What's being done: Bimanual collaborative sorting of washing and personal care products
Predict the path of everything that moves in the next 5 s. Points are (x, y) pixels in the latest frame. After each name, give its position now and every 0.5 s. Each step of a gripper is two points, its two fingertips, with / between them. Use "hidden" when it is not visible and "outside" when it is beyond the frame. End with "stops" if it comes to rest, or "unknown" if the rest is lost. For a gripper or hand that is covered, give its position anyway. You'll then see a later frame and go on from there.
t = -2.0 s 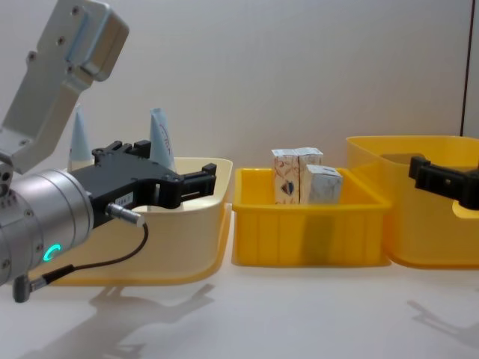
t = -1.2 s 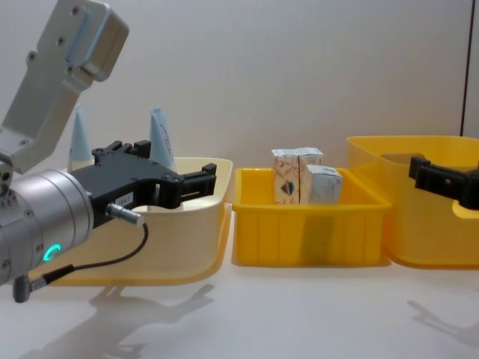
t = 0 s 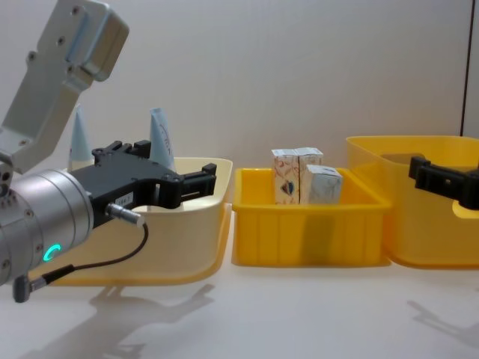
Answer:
right gripper: (415, 168)/(478, 164) (407, 171)/(478, 165) (382, 175)/(453, 174) (348, 155)/(418, 152) (331, 165)/(400, 161) (319, 172)/(388, 168) (311, 176)/(380, 172) (302, 181)/(372, 176) (294, 182)/(361, 177) (286, 180)/(352, 176) (292, 179)/(341, 177)

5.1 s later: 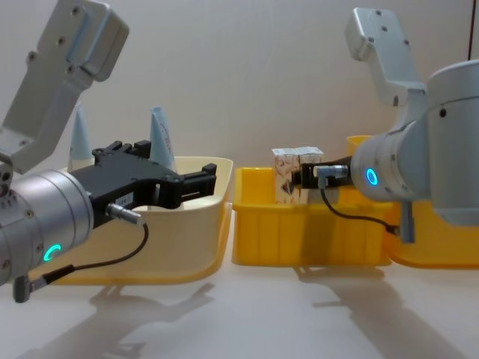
patterned tissue pack: (321, 206) (321, 206) (321, 205) (321, 162) (321, 92) (350, 30) (408, 12) (424, 44) (411, 82) (413, 133) (462, 214)
right gripper: (294, 179)/(338, 177) (298, 179)/(334, 177) (297, 178)/(333, 176) (299, 133)/(335, 132) (305, 58)/(340, 58) (308, 13)/(344, 13) outside (409, 15)/(445, 15) (394, 53)/(429, 52) (379, 85)/(418, 83) (367, 92)/(426, 89)

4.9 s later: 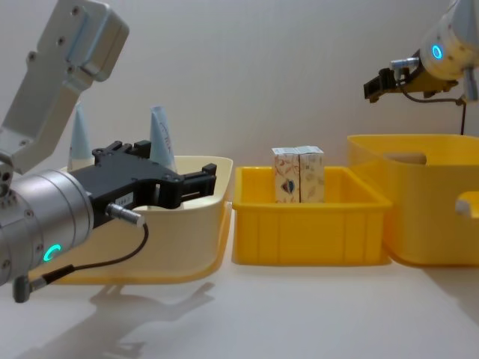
left gripper: (211, 179)/(144, 150) (211, 179)/(144, 150) (212, 149)/(147, 128) (209, 137)/(147, 121) (205, 132)/(144, 115) (207, 138)/(147, 120) (201, 147)/(144, 132) (198, 149)/(142, 133) (198, 149)/(142, 133) (195, 156)/(139, 141) (192, 163)/(137, 148)

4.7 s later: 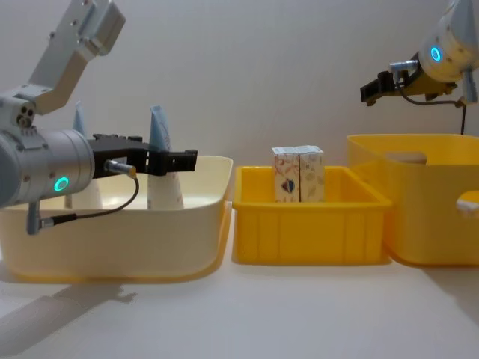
blue and white cream tube: (163, 178) (163, 178) (162, 178) (161, 177) (159, 177) (159, 177) (159, 177) (159, 177) (159, 177) (160, 159) (167, 113)
left gripper: (193, 160)/(138, 145) (191, 164)/(136, 149) (188, 166)/(139, 153) (183, 166)/(146, 156) (178, 166)/(153, 159) (177, 166)/(157, 160) (176, 165)/(159, 161) (176, 165)/(159, 161) (176, 165)/(159, 161) (176, 147)/(160, 143) (184, 98)/(167, 94)

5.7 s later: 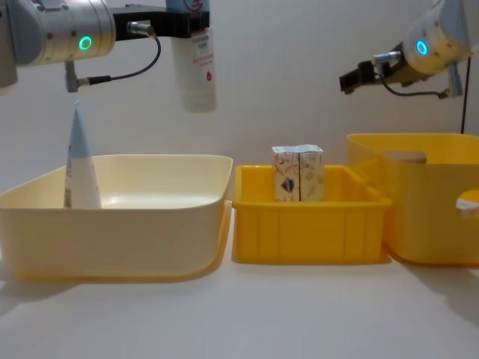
blue and white cream tube: (192, 40) (198, 39) (207, 38) (222, 29) (228, 31) (228, 34) (231, 34) (232, 37) (234, 37) (236, 34) (233, 32)
left gripper: (206, 21)/(189, 18) (210, 21)/(195, 19) (220, 22)/(205, 20) (236, 10)/(222, 10) (244, 9)/(230, 10) (245, 12)/(231, 13) (248, 12)/(234, 13) (250, 14)/(236, 15) (254, 9)/(241, 10) (257, 4)/(243, 4) (255, 2)/(242, 3)
right gripper: (343, 84)/(404, 79) (307, 53)/(353, 46) (287, 61)/(323, 54) (265, 80)/(297, 70) (251, 64)/(284, 55) (243, 55)/(278, 47) (227, 62)/(266, 54) (220, 59)/(254, 52) (201, 69)/(243, 59) (190, 75)/(237, 65) (197, 66)/(237, 59)

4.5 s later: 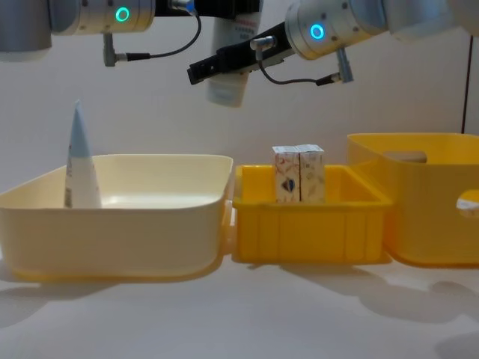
blue and white cream tube: (236, 34) (233, 32) (234, 31) (235, 30) (235, 30) (235, 30) (235, 29) (240, 30) (285, 28) (347, 19) (391, 27)
left gripper: (257, 4)/(243, 4) (255, 2)/(242, 3) (255, 2)/(241, 3) (254, 2)/(241, 3) (257, 2)/(239, 4) (262, 3)/(234, 5) (267, 4)/(228, 7) (272, 4)/(221, 7) stops
right gripper: (190, 75)/(237, 65) (197, 66)/(237, 59) (202, 63)/(236, 58) (205, 62)/(235, 58) (205, 62)/(235, 57) (205, 61)/(235, 57) (206, 60)/(236, 56) (211, 61)/(241, 57) (257, 61)/(287, 57) (319, 52)/(351, 48) (364, 56)/(397, 53)

